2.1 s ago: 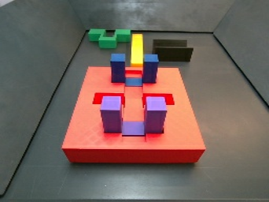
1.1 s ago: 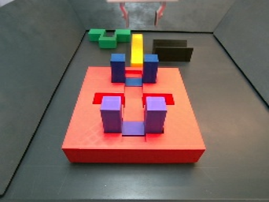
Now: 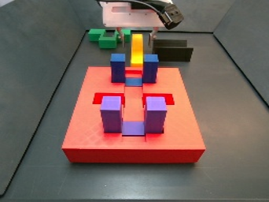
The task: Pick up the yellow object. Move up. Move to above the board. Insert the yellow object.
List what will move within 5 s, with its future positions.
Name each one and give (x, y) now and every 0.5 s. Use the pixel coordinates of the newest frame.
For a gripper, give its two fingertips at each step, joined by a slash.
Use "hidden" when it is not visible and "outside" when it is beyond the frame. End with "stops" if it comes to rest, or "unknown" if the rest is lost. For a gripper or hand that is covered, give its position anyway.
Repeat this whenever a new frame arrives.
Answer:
yellow bar: (137, 51) (137, 51) (136, 51) (136, 51) (136, 51) (136, 47) (138, 27) (138, 5) hidden hidden hidden
gripper: (149, 45)/(124, 46) (148, 51)/(124, 51) (141, 52)/(131, 52) (141, 52)/(130, 52) (140, 53)/(129, 53) (141, 52)/(130, 53) (143, 32)/(131, 32) outside outside outside outside

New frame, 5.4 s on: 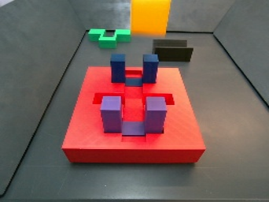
yellow bar: (150, 3) (134, 44) (131, 67) (129, 71) (128, 73) (133, 78) (135, 81) (134, 86) (134, 93) (135, 99) (135, 100)
gripper: outside (145, 37)/(124, 37) (141, 61)/(121, 60) (138, 67)/(119, 66) (138, 68)/(118, 67) (144, 72)/(123, 71) (143, 75)/(123, 74) (142, 84)/(123, 82) (145, 91)/(127, 90) (143, 94)/(125, 92) (144, 94)/(126, 93)

